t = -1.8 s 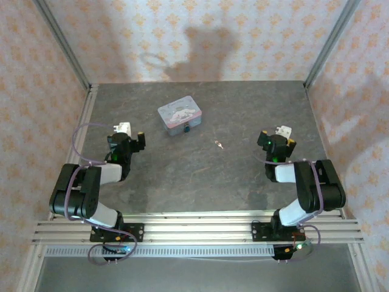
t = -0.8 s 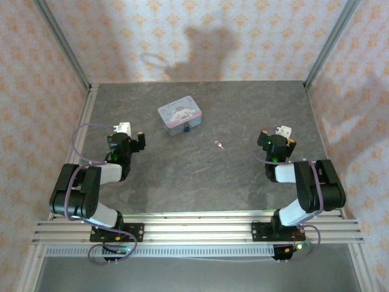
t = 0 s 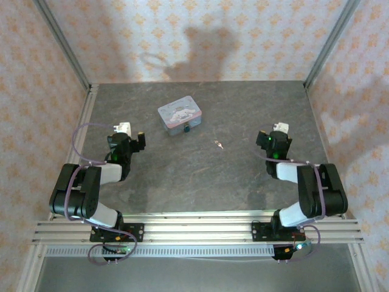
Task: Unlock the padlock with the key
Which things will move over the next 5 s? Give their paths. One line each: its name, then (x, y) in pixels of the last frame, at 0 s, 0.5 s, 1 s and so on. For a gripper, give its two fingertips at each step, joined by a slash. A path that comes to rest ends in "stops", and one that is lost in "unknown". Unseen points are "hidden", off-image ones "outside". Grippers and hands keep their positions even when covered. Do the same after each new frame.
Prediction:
small silver keys on a ring: (219, 144) (219, 144) (219, 144) (219, 144) (219, 144) (219, 144) (219, 144) (213, 150) (198, 149) (184, 148) (182, 149)
robot's left gripper: (117, 135)/(139, 133) (129, 122)/(149, 123) (169, 150)/(183, 152) (169, 156)/(183, 158) (169, 157)/(183, 159) (169, 157)/(183, 159) (168, 157)/(182, 159) (161, 153)/(177, 155) (163, 147)/(176, 148) (177, 138)/(184, 140) (179, 138)/(182, 139)
robot's right gripper: (265, 132)/(283, 137) (244, 114)/(256, 117) (215, 133)/(224, 132) (217, 138)/(222, 137) (214, 142)/(219, 141) (213, 144)/(217, 143) (216, 143)/(216, 143) (213, 147)/(213, 147) (200, 136)/(200, 136) (185, 144)/(185, 144) (182, 147)/(183, 147)

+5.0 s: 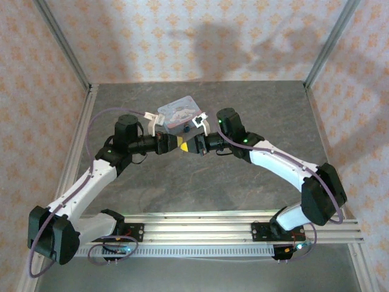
small silver keys on a ring: (182, 149) (181, 151) (179, 151) (177, 150) (178, 150) (178, 149) (177, 144) (176, 140) stops
robot's left gripper: (179, 139)/(182, 140) (181, 141)/(182, 141) (180, 142)/(180, 142) (177, 142)/(177, 142) (180, 143)/(180, 143) (180, 144)/(180, 144) (171, 135)/(176, 138) (172, 140)/(174, 141) (173, 141)/(174, 141) (172, 137)/(174, 138) (173, 137)/(174, 138)
robot's right gripper: (182, 147)/(183, 147) (181, 148)/(181, 148) (180, 149)/(185, 146) (183, 147)/(187, 144) (179, 149)/(181, 148) (179, 151)/(179, 151) (178, 149)/(178, 149) (176, 142)/(176, 142) stops

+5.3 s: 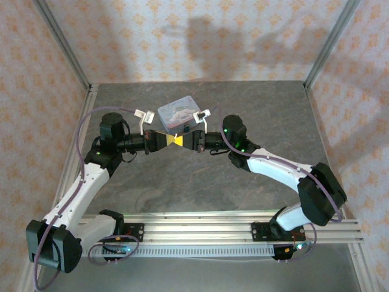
small silver keys on a ring: (176, 137) (175, 140) (175, 145) (177, 149) (180, 151) (181, 150) (181, 148) (181, 147) (181, 145) (181, 145) (172, 147)
robot's left gripper: (174, 138)/(174, 138) (173, 141)/(173, 141) (172, 143)/(172, 143) (179, 148)/(179, 148) (179, 149)/(180, 149) (177, 145)/(180, 147) (176, 141)/(178, 144) (178, 142)/(180, 144) (179, 143)/(180, 144) (180, 144)/(180, 144) (171, 142)/(171, 142)
robot's right gripper: (176, 141)/(176, 141) (176, 143)/(176, 142) (182, 140)/(186, 139) (180, 144)/(184, 143) (182, 147)/(182, 147) (182, 146)/(182, 146) (182, 141)/(182, 141) (181, 140)/(182, 139) (182, 138)/(182, 138) (183, 137)/(183, 137) (187, 133)/(194, 131)

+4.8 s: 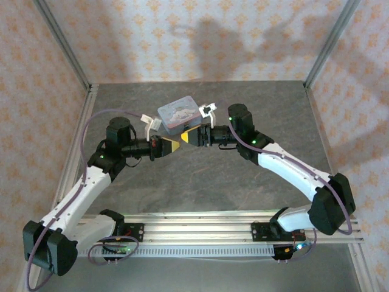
small silver keys on a ring: (179, 147) (162, 148) (159, 149) (158, 151) (158, 152) (158, 153) (158, 154) (163, 158) (167, 162) (171, 164) (173, 161)
light blue cartoon tin box: (180, 116) (180, 116) (180, 116) (180, 116) (181, 117) (182, 119) (183, 121) (186, 124) (189, 127) stops
robot's left gripper: (178, 144)/(178, 144) (161, 144)/(161, 144) (157, 148)/(157, 148) (155, 150)/(155, 150) (155, 150)/(155, 150) (155, 151)/(155, 151) (155, 152)/(155, 152) (156, 154)/(156, 154) (165, 159)/(165, 159) (168, 161)/(168, 161) (172, 158)/(172, 158)
robot's right gripper: (182, 136)/(185, 134) (194, 133)/(205, 132) (187, 132)/(198, 131) (183, 132)/(194, 130) (182, 131)/(190, 129) (183, 130)/(186, 129) (188, 138)/(189, 137) (187, 150)/(188, 150) (189, 152)/(189, 152) (190, 147)/(200, 146) (195, 142)/(205, 141)

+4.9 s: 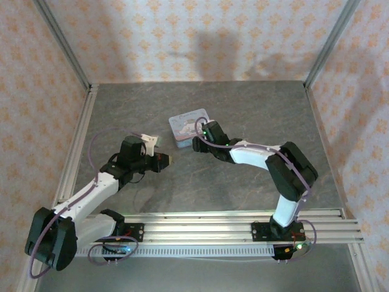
small silver keys on a ring: (172, 162) (175, 158) (176, 160) (176, 163) (177, 166) (178, 166) (178, 167) (181, 168) (178, 166) (176, 165) (175, 165)
robot's left gripper: (171, 159)/(171, 159) (173, 156)/(173, 156) (174, 157)/(174, 157) (174, 158)/(174, 158) (175, 165)/(175, 165) (177, 164)/(177, 164) (176, 164)/(176, 164) (180, 167)/(180, 167) (177, 166)/(177, 166) (174, 164)/(174, 164) (174, 164)/(174, 164)
robot's right gripper: (196, 142)/(207, 141) (193, 142)/(203, 140) (193, 140)/(199, 139) (194, 140)/(196, 140) (192, 143)/(194, 143) (191, 145)/(192, 145) (190, 145)/(191, 145) (189, 144)/(189, 144) (186, 147)/(196, 147) (187, 148)/(197, 148) (184, 147)/(194, 147)

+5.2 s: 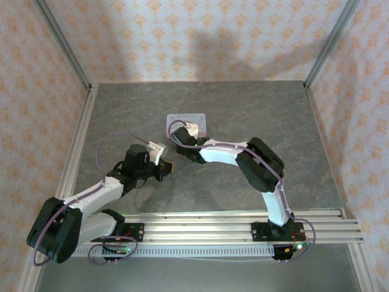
small silver keys on a ring: (174, 165) (174, 166) (174, 166) (176, 167) (179, 164) (181, 161) (182, 158) (184, 156) stops
light blue cartoon tin box: (187, 129) (186, 127) (186, 127) (186, 128) (185, 130) (185, 133) (185, 135) stops
robot's left gripper: (174, 165)/(174, 165) (174, 165)/(174, 165) (173, 166)/(173, 166) (175, 165)/(175, 165) (178, 164)/(178, 164) (179, 162)/(179, 162) (181, 159)/(181, 159) (182, 154)/(182, 154) stops
robot's right gripper: (182, 144)/(192, 144) (182, 144)/(191, 144) (184, 142)/(187, 142) (184, 143)/(186, 143) (185, 147)/(187, 147) (183, 149)/(185, 149) (183, 145)/(185, 145) stops

